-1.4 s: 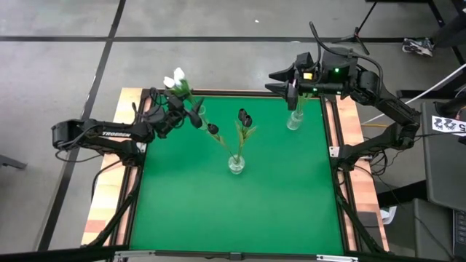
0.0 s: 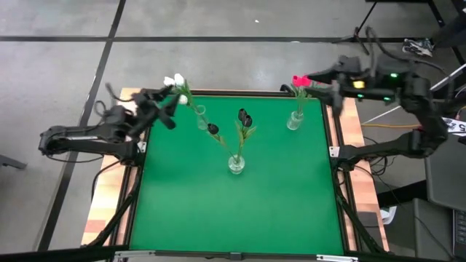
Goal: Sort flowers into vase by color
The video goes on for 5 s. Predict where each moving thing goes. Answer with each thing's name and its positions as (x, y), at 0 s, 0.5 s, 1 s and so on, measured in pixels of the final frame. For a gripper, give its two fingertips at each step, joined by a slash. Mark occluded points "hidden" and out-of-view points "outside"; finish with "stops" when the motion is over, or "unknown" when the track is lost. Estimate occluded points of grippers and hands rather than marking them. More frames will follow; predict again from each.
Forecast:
robot's left gripper: (176, 86)/(183, 95) (152, 87)/(153, 95) (154, 110)/(149, 122) (162, 123)/(158, 135) (180, 133)/(177, 143) (184, 138)/(183, 148) stops
robot's right gripper: (302, 89)/(304, 78) (348, 105)/(347, 92) (329, 120)/(326, 109) (327, 128)/(323, 118) (314, 139)/(311, 128) (303, 147)/(300, 136) (293, 145)/(292, 136) stops

